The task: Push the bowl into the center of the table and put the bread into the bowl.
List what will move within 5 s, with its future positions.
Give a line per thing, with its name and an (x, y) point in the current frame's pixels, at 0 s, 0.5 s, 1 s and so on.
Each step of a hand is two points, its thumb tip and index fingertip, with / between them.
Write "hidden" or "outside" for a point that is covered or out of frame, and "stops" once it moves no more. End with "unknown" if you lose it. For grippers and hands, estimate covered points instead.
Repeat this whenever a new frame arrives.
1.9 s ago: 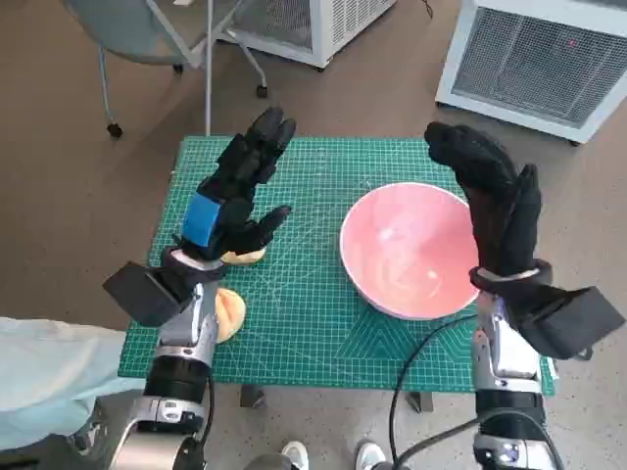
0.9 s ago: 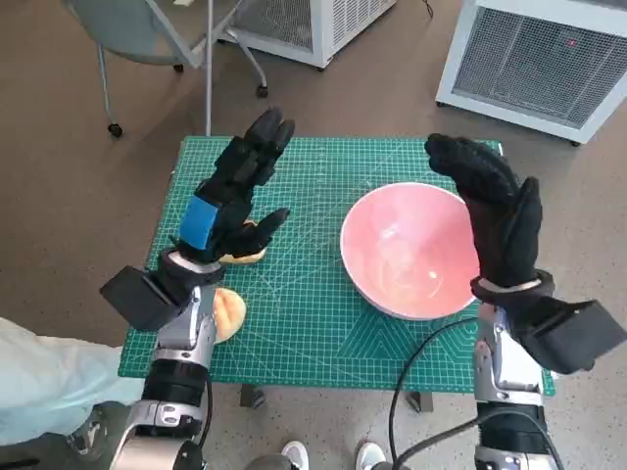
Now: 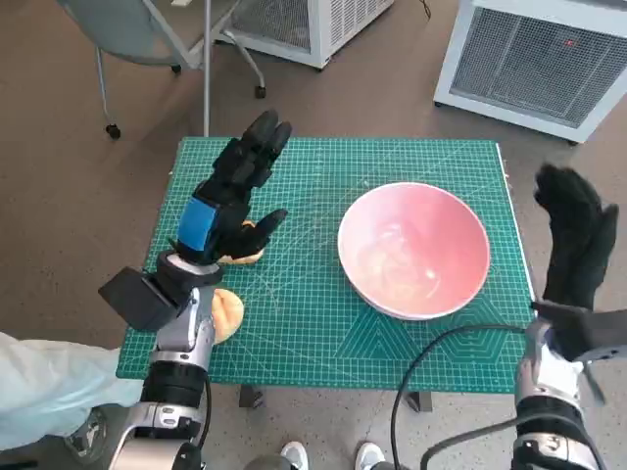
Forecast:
pink bowl: (415, 252) (415, 252) (412, 250) (393, 244) (366, 242) (355, 243) stops
hand on the left: (286, 211)/(289, 124) (281, 209)/(282, 123) (276, 208)/(275, 124) (270, 211)/(267, 127) (259, 217)/(253, 133) (253, 220)/(245, 135) (259, 220)/(250, 136) (265, 219)/(255, 137) (282, 214)/(278, 129) (293, 211)/(294, 121) (279, 219)/(285, 130)
hand on the right: (613, 206)/(545, 166) (583, 225)/(526, 198) (546, 216)/(504, 198) (516, 200)/(474, 187) (490, 187)/(448, 177) (482, 178)/(436, 169) (501, 160)/(444, 145) (520, 141)/(451, 121) (536, 172)/(449, 135) (538, 189)/(447, 143) (536, 192)/(445, 145)

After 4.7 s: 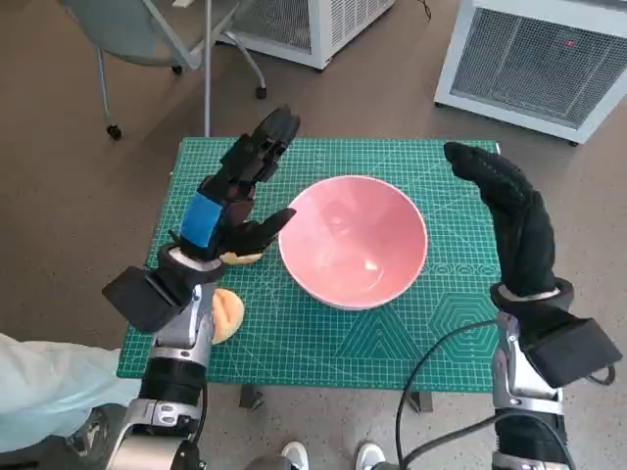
oblong ridged bread: (232, 241) (232, 241) (232, 241) (232, 241) (232, 241) hidden hidden (244, 227) (255, 190) (295, 203) (335, 217)
hand on the left: (295, 210)/(299, 118) (269, 226)/(277, 138) (243, 243)/(254, 157) (229, 255)/(244, 177) (233, 262)/(250, 198) (239, 263)/(256, 205) (245, 260)/(261, 211) (245, 248)/(266, 205) (247, 214)/(279, 166) (283, 225)/(321, 180) (319, 236)/(362, 194)
hand on the right: (536, 193)/(446, 145) (537, 192)/(444, 145) (537, 191)/(443, 146) (536, 190)/(441, 147) (531, 189)/(439, 149) (532, 189)/(439, 148) (533, 192)/(437, 150) (531, 196)/(435, 153) (529, 197)/(433, 153) (531, 200)/(435, 157) (532, 204)/(437, 160)

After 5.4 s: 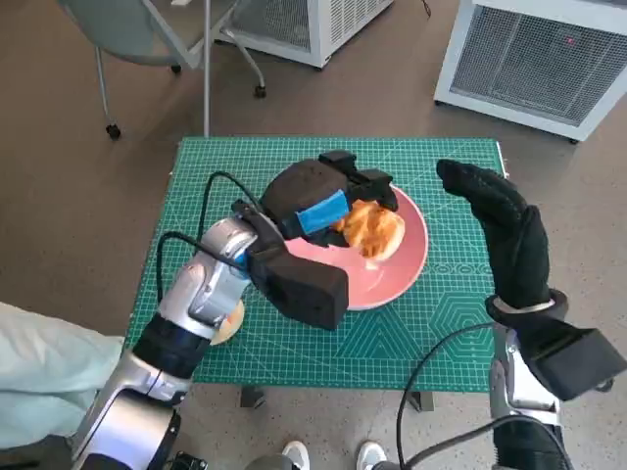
oblong ridged bread: (367, 228) (352, 236) (344, 244) (359, 251) stops
round bread bun: (217, 315) (217, 315) (217, 315) (217, 315) (217, 315) (217, 315) (217, 315) (217, 315) (218, 304) (209, 284) (218, 233)
hand on the left: (348, 245)/(396, 206) (341, 249)/(395, 194) (329, 256)/(386, 183) (285, 273)/(340, 183) (227, 291)/(277, 200) (206, 319)/(257, 234) (210, 341)/(260, 262) (209, 352)/(256, 284) (209, 332)/(253, 284) (205, 310)/(241, 269) (220, 263)/(251, 217)
hand on the right: (533, 207)/(439, 163) (535, 208)/(440, 163) (535, 209)/(440, 164) (530, 209)/(436, 164) (526, 208)/(433, 164) (520, 207)/(428, 166) (516, 204)/(424, 165) (518, 202)/(426, 164) stops

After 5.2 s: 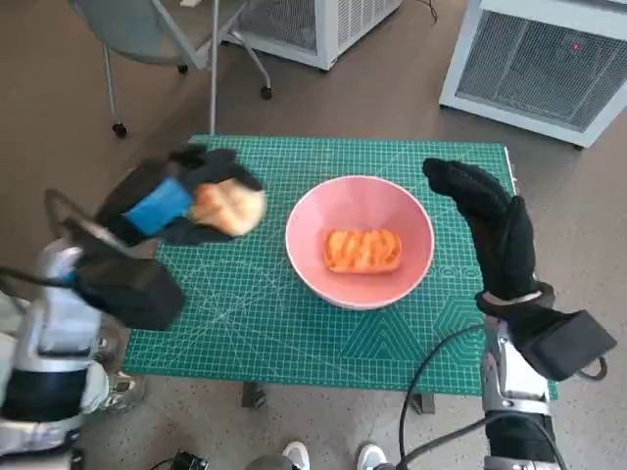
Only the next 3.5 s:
round bread bun: (228, 206) (308, 202) (360, 223) (347, 229) (330, 232) (309, 230) stops
hand on the left: (231, 238)/(262, 188) (305, 231)/(345, 185) (348, 250)/(396, 216) (344, 252)/(401, 204) (339, 251)/(398, 185) (333, 245)/(381, 157) (326, 226)/(352, 134) (318, 207)/(323, 110)
hand on the right: (518, 197)/(426, 161) (519, 197)/(427, 161) (526, 201)/(433, 160) (530, 204)/(437, 161) (533, 205)/(439, 161) (534, 204)/(438, 157) (536, 191)/(436, 144) (538, 179)/(434, 131)

